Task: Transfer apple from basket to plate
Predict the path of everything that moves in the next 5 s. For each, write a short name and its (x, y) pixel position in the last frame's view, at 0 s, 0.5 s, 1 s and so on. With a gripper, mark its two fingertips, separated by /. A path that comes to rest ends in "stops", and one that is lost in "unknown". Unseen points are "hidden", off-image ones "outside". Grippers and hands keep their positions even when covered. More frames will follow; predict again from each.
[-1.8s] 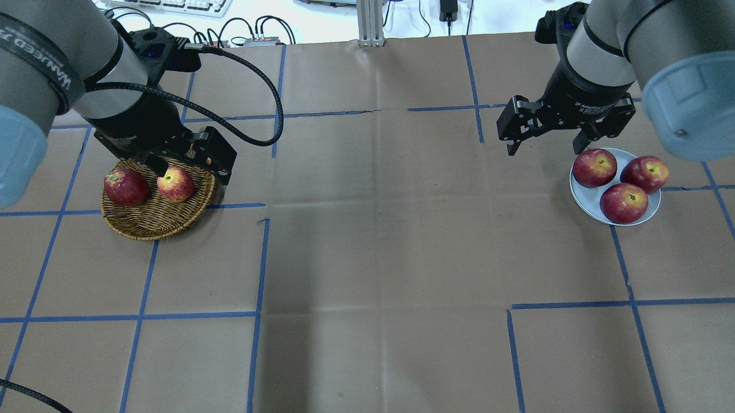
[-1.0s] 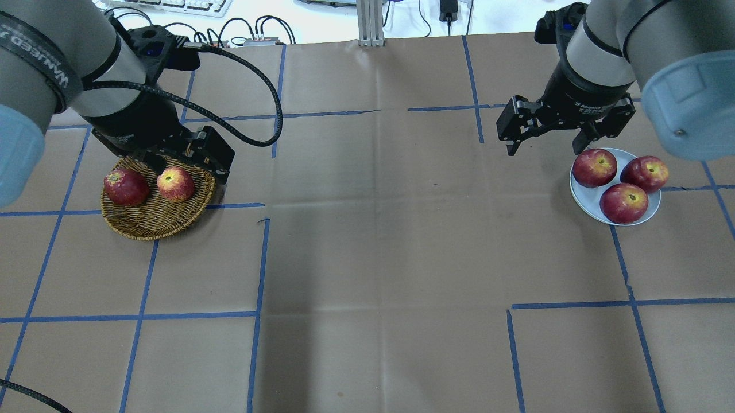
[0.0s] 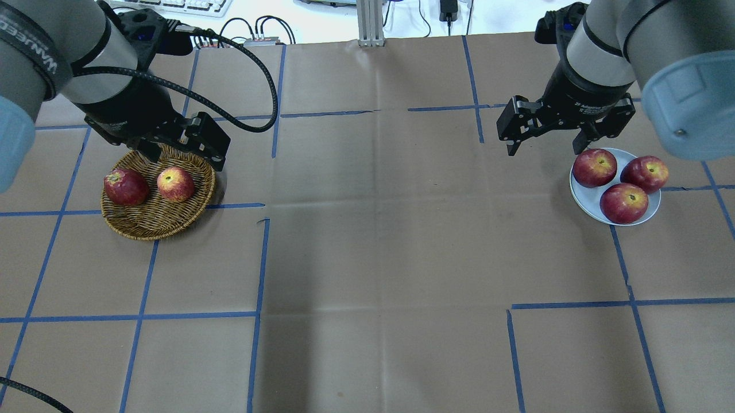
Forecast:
red-yellow apple: (176, 184) (176, 184) (176, 184) (176, 184) (176, 184) (176, 184) (176, 185) (176, 179) (198, 162) (299, 169) (340, 181)
robot's left gripper: (162, 157)/(220, 165) (176, 165)/(229, 172) (162, 165)/(208, 174) (149, 163)/(189, 173) (155, 166)/(193, 174) (160, 179)/(195, 186) (163, 185)/(197, 191) (167, 184)/(193, 189) (192, 160)/(217, 161) (287, 168)/(313, 167) (356, 186)/(382, 186)

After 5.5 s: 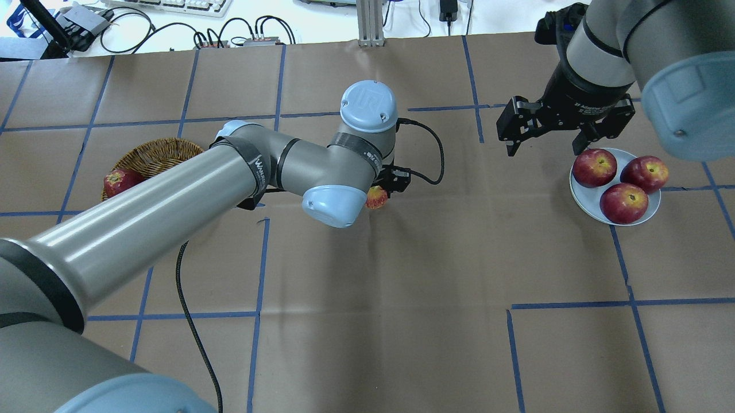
robot's left gripper: (360, 191)/(386, 192) (364, 189)/(388, 190) (359, 190)/(393, 191) (342, 171)/(386, 173) (243, 152)/(299, 156) (148, 188)/(213, 191) (145, 217)/(206, 217) (145, 219)/(205, 216) (141, 222)/(200, 219) stops
robot's right gripper: (512, 150)/(572, 150) (512, 150)/(572, 150) (512, 150)/(572, 150) (512, 150)/(572, 150) (512, 148)/(573, 148) (501, 139)/(561, 140) (435, 132)/(491, 137) (367, 145)/(415, 152) (355, 166)/(398, 171) (359, 184)/(398, 189) (363, 188)/(393, 192)

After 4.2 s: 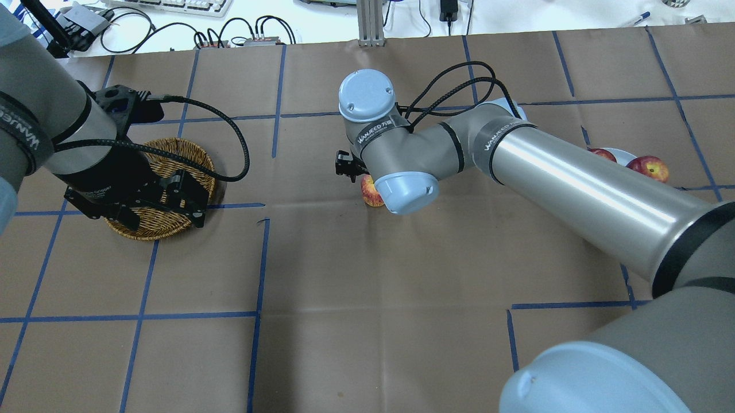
red-yellow apple: (377, 188) (377, 187) (377, 186) (401, 163) (525, 131) (617, 134) (644, 153) (640, 167) (644, 173) (642, 169) (636, 167)
robot's right gripper: (357, 176)/(397, 180) (361, 188)/(396, 192) (366, 184)/(391, 187) (391, 161)/(418, 163) (503, 133)/(535, 132) (599, 132)/(632, 130) (623, 154)/(653, 152) (619, 169)/(648, 167) (624, 174)/(652, 173) (623, 169)/(655, 168) (621, 151)/(668, 148)

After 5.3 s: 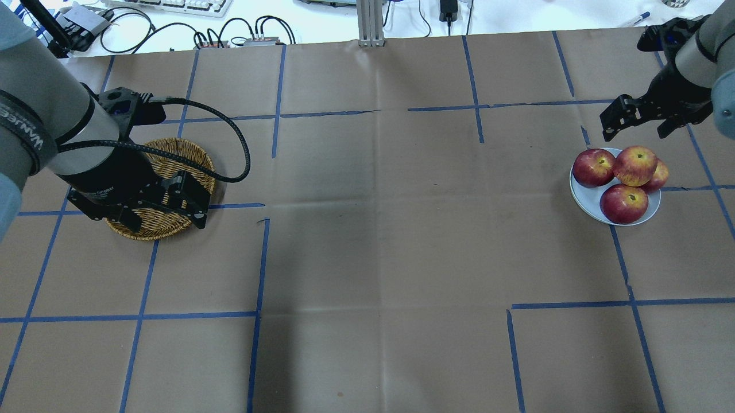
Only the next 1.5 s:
robot's right gripper: (608, 136)/(659, 133) (555, 141)/(612, 141) (520, 150)/(580, 148) (513, 152)/(573, 149)

